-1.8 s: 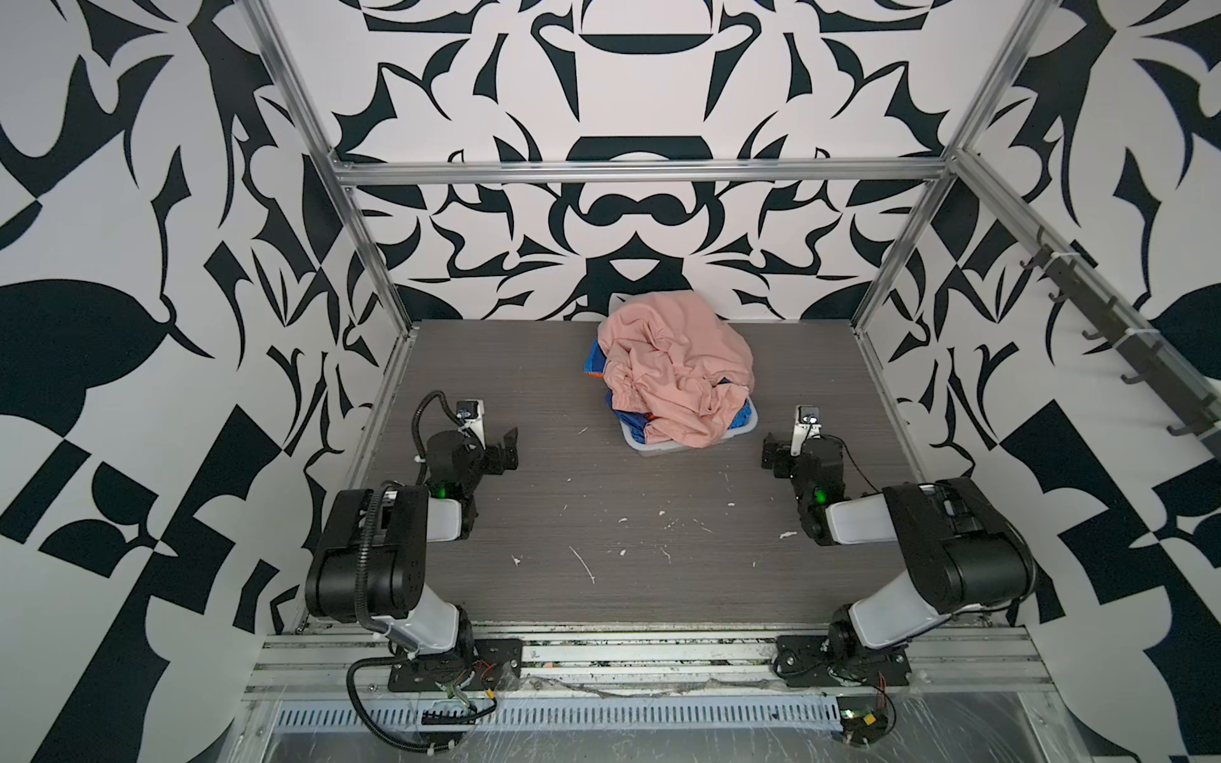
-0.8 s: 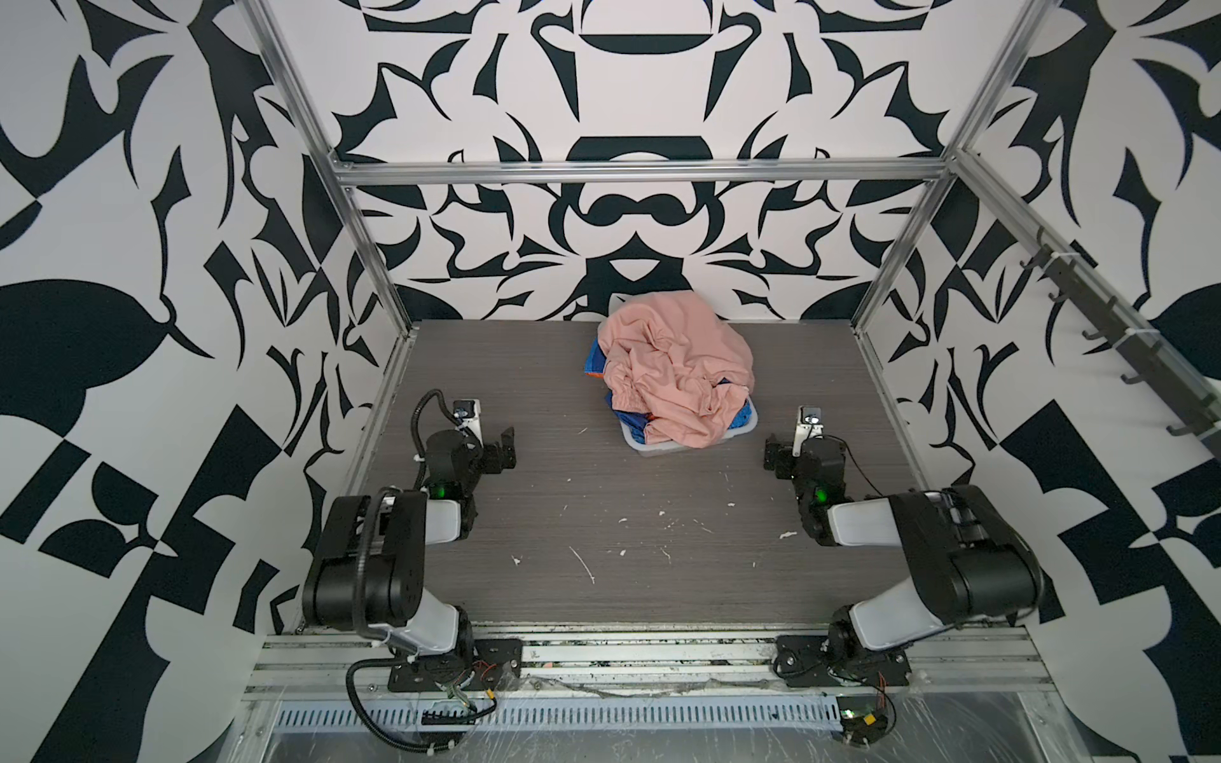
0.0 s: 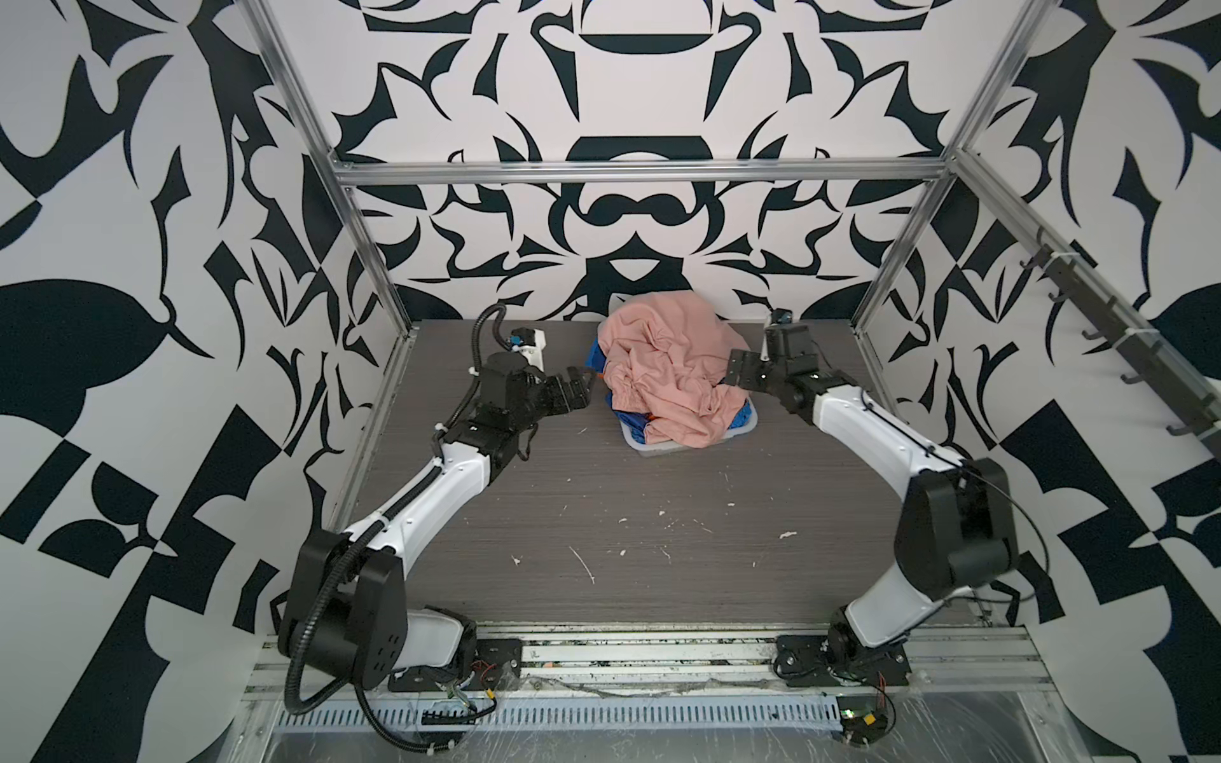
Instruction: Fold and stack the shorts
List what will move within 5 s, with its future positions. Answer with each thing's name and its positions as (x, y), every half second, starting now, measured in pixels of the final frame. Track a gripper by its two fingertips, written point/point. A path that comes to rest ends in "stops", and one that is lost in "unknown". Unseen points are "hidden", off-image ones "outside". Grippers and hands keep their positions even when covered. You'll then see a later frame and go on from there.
pink shorts: (677, 364) (685, 364) (726, 364) (732, 364) (745, 364) (790, 363) (826, 362) (824, 362) (823, 362) (822, 346) (680, 322)
white plastic basket: (679, 376) (691, 376) (727, 376) (731, 376) (748, 376) (794, 375) (832, 374) stops
rainbow shorts: (672, 374) (683, 374) (720, 374) (723, 374) (740, 373) (786, 369) (822, 366) stops
robot's left gripper: (553, 380)/(593, 372) (582, 403)/(621, 395) (578, 392)/(619, 386) (575, 396)/(616, 387) (569, 394)/(612, 388) (582, 394)/(623, 386) (601, 376)/(642, 372) (664, 338)/(709, 359) (666, 334)/(709, 358) (639, 337)/(684, 352) (533, 334)/(573, 315)
robot's right gripper: (732, 363)/(778, 371) (727, 381)/(769, 388) (721, 352)/(772, 350) (642, 382)/(677, 374) (681, 385)/(689, 382) (766, 383)/(773, 380) (753, 372)/(776, 365) (839, 322)/(890, 340) (832, 383)/(841, 389) (846, 316)/(847, 317) (705, 200)/(707, 200)

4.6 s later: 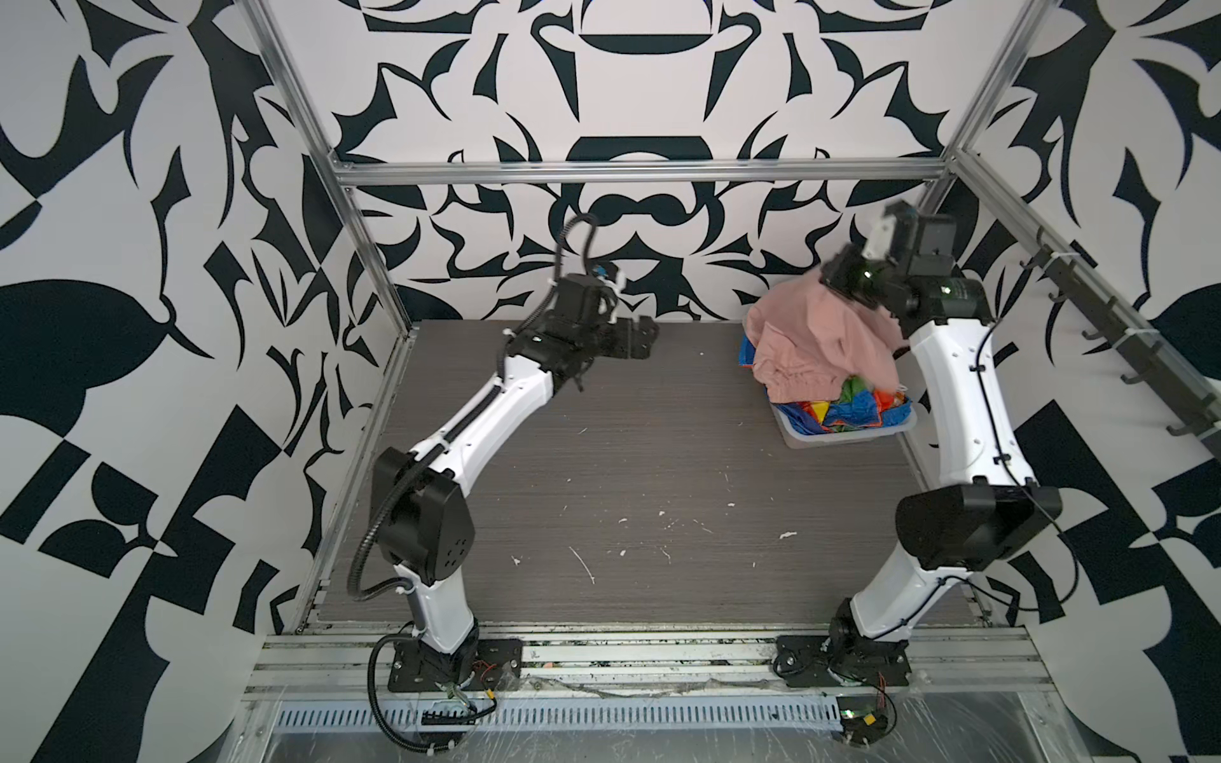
pink shorts: (822, 338) (645, 319) (689, 431) (689, 430) (688, 429) (681, 423) (677, 422) (679, 422) (655, 370) (644, 316) (643, 334)
robot's left gripper: (612, 326)/(657, 330) (526, 342)/(564, 321) (512, 392)/(543, 362) (538, 427)/(566, 397) (564, 438)/(595, 412) (574, 453)/(608, 432) (600, 465)/(620, 454) (614, 463)/(617, 462) (558, 348)/(560, 347) (487, 278)/(489, 277) (444, 214)/(447, 214)
robot's right gripper: (821, 267)/(822, 268) (712, 213)/(713, 213) (701, 378)/(731, 386) (707, 447)/(744, 450) (738, 503)/(769, 507) (747, 478)/(748, 478) (747, 453)/(748, 453) (747, 440)/(748, 441) (772, 318)/(773, 318) (817, 245)/(818, 246) (903, 153)/(904, 153)

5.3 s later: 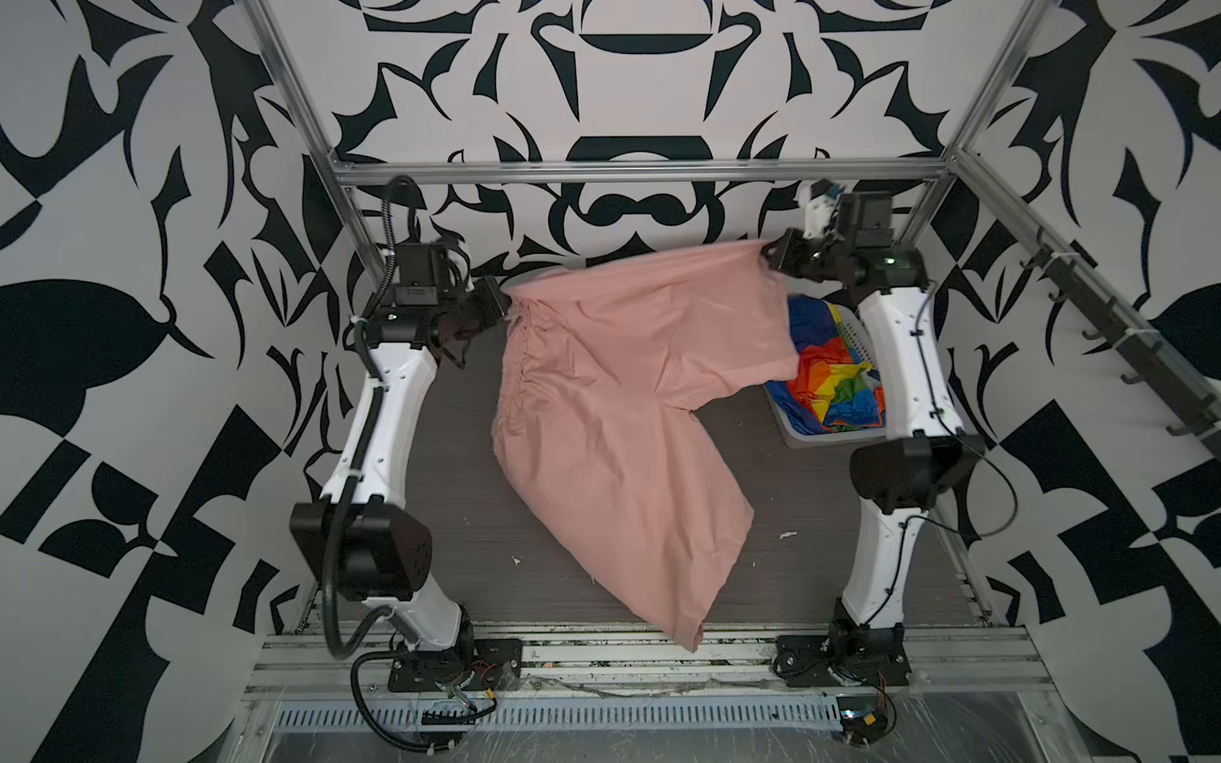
pink shorts: (633, 414) (630, 374) (626, 399) (622, 425) (621, 441) (621, 450) (622, 458) (622, 458) (622, 457) (621, 459) (607, 477)
robot's left gripper: (503, 299)/(505, 298) (512, 287)/(513, 286) (504, 261)/(506, 260) (503, 444)/(505, 442) (457, 490)/(493, 454) (485, 473)/(517, 439) (520, 509)/(554, 479) (477, 461)/(509, 427) (486, 459)/(511, 430) (505, 430)/(506, 428) (483, 394)/(484, 392)
robot's right gripper: (768, 247)/(768, 247) (760, 246)/(761, 246) (810, 223)/(810, 223) (770, 442)/(770, 442) (765, 477)/(782, 489) (700, 425)/(729, 434) (676, 382)/(706, 390) (681, 385)/(700, 390) (689, 387)/(693, 388) (695, 392)/(696, 392) (712, 466)/(720, 467)

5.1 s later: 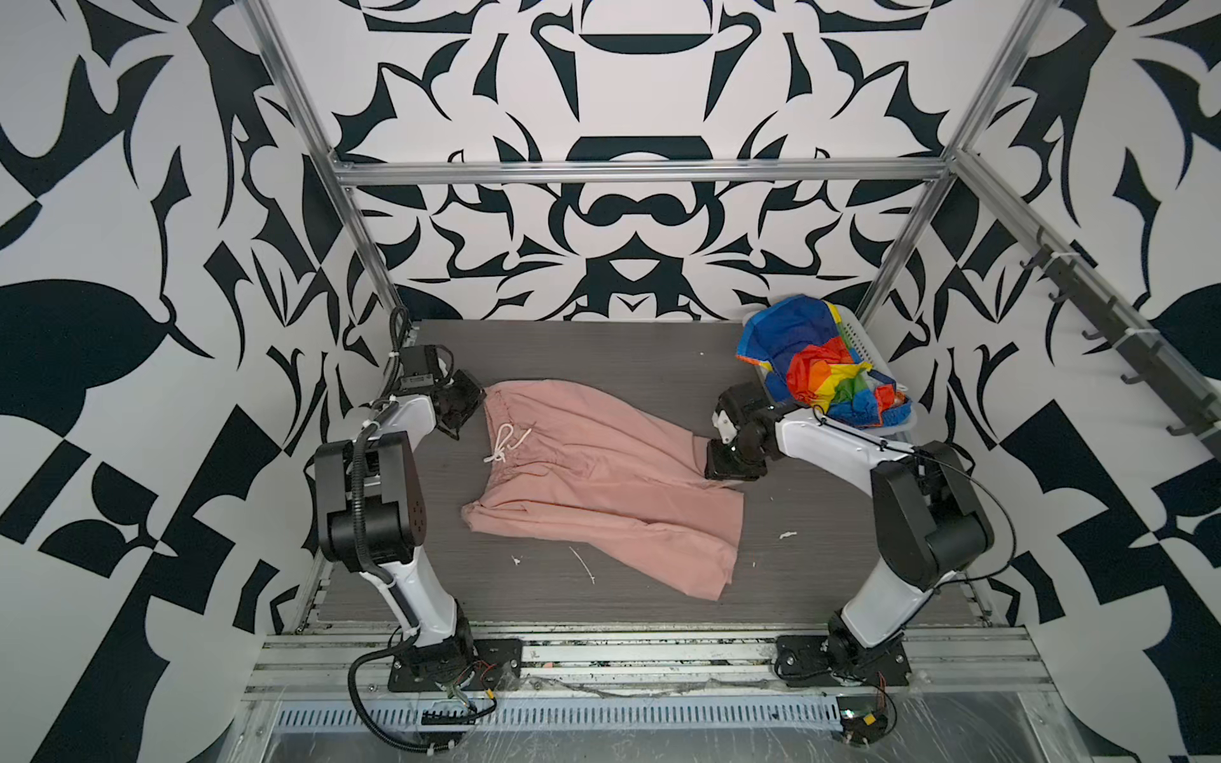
pink shorts: (605, 481) (603, 486) (612, 461) (620, 436) (621, 440) (619, 451) (618, 460) (621, 447) (624, 424) (614, 406) (605, 437)
robot's left gripper: (484, 395)/(485, 394) (501, 393)/(502, 392) (503, 391)/(504, 390) (493, 347)/(494, 345) (486, 389)/(487, 388) (492, 391)/(493, 390) (495, 394)/(496, 392) (495, 394)/(496, 393) (487, 343)/(488, 342) (487, 322)/(488, 321) (476, 363)/(477, 361)
robot's right gripper: (708, 474)/(727, 475) (679, 396)/(706, 399) (681, 428)/(683, 429) (710, 320)/(711, 320) (697, 456)/(723, 457) (686, 393)/(713, 397) (693, 399)/(718, 402) (700, 400)/(701, 400) (733, 270)/(734, 271) (731, 267)/(731, 268) (708, 379)/(709, 379)

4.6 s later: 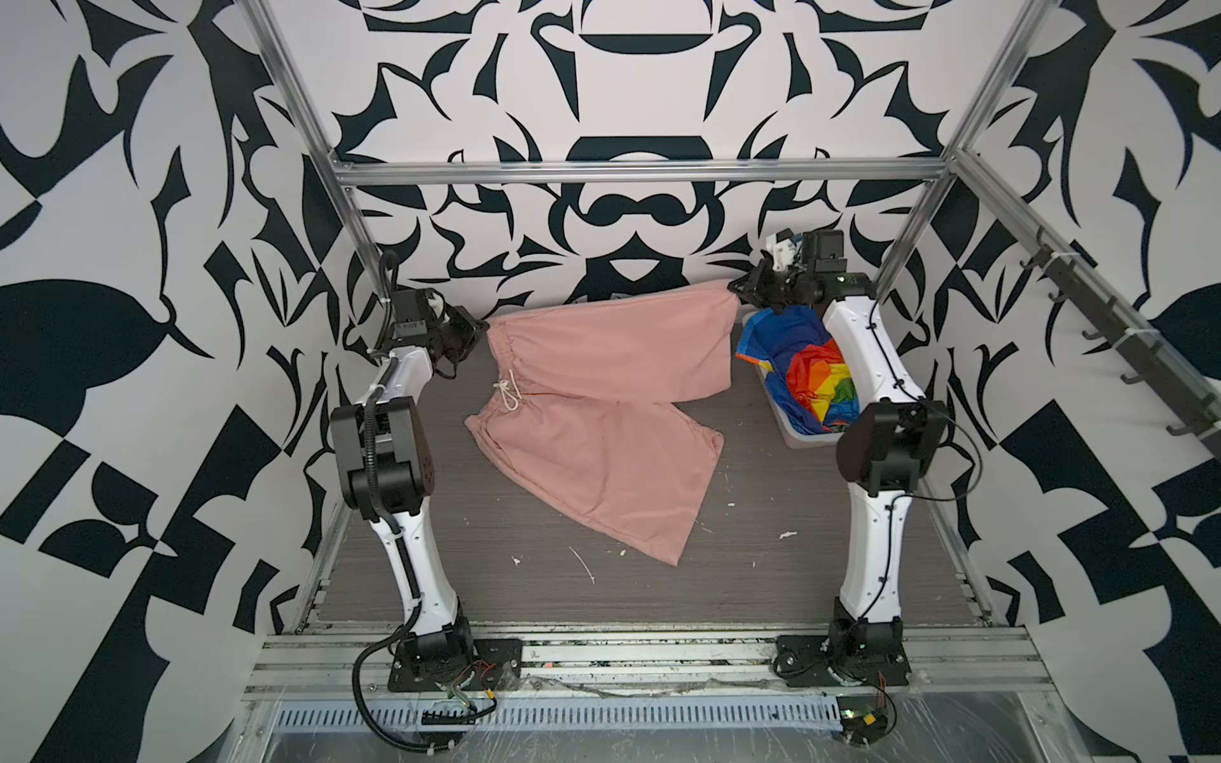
pink shorts: (610, 410) (603, 446) (622, 433) (631, 431) (629, 442) (628, 452) (628, 452) (629, 451) (624, 450) (624, 458) (626, 465)
robot's left gripper: (484, 326)/(485, 325) (477, 378)/(478, 377) (500, 415)/(501, 414) (526, 386)/(527, 385) (493, 425)/(494, 423) (484, 437)/(500, 414) (496, 461)/(506, 428) (507, 462)/(508, 440) (494, 414)/(494, 412) (497, 475)/(499, 468) (483, 442)/(507, 404)
robot's right gripper: (731, 284)/(731, 285) (697, 435)/(698, 435) (702, 477)/(703, 477) (712, 400)/(713, 400) (737, 473)/(738, 473) (730, 504)/(731, 505) (730, 494)/(731, 494) (727, 483)/(728, 484) (735, 456)/(736, 456) (736, 524)/(745, 526) (710, 451)/(749, 460)

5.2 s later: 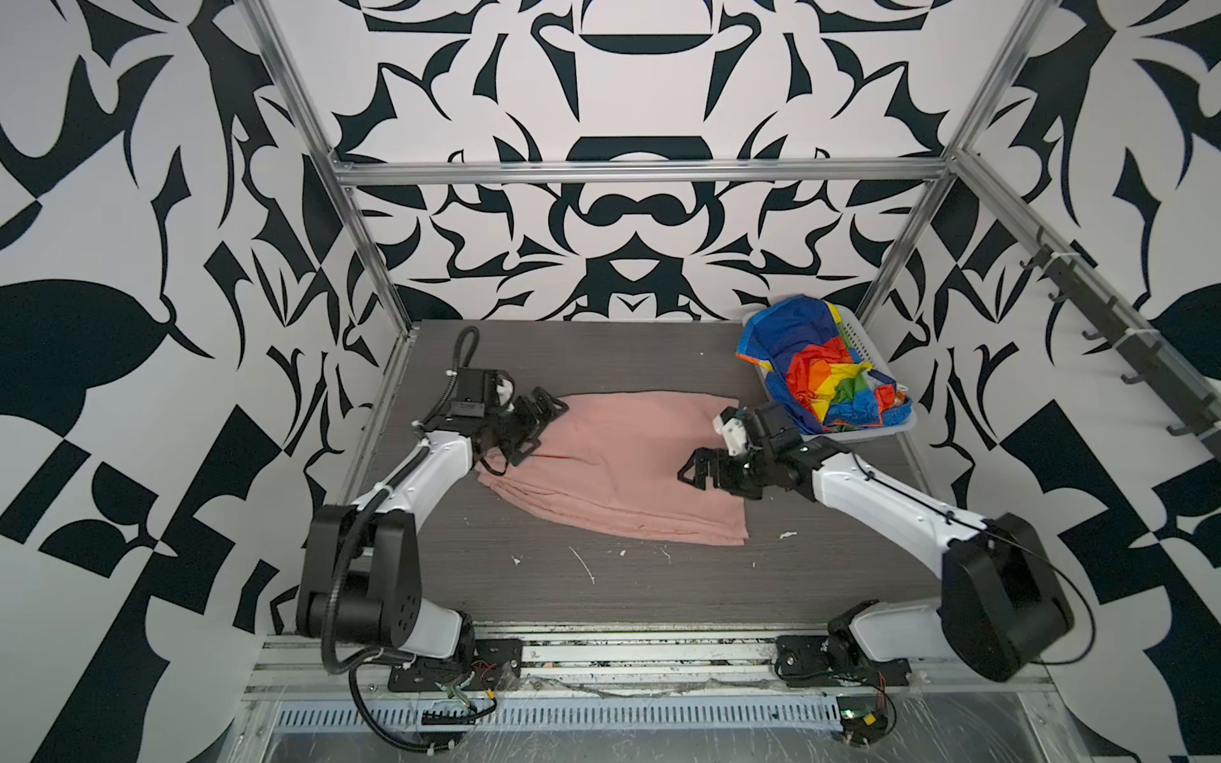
pink shorts: (626, 465) (632, 450) (636, 442) (633, 439) (632, 439) (632, 439) (633, 438) (643, 437) (651, 435) stops
robot's left gripper: (538, 441)/(564, 407) (547, 487)/(575, 454) (520, 429)/(557, 405) (529, 435)/(561, 408) (488, 434)/(529, 413) (492, 460)/(529, 445) (510, 449)/(515, 448) (537, 396)/(542, 397) (556, 386)/(562, 387) (562, 389)/(568, 390) (566, 390)/(572, 391)
robot's right gripper: (681, 475)/(720, 484) (694, 477)/(733, 489) (699, 449)/(739, 458) (687, 467)/(727, 474) (688, 458)/(728, 465) (694, 456)/(733, 465) (695, 455)/(733, 466) (680, 415)/(716, 427) (619, 365)/(645, 385) (602, 357)/(627, 377) (625, 414)/(654, 430)

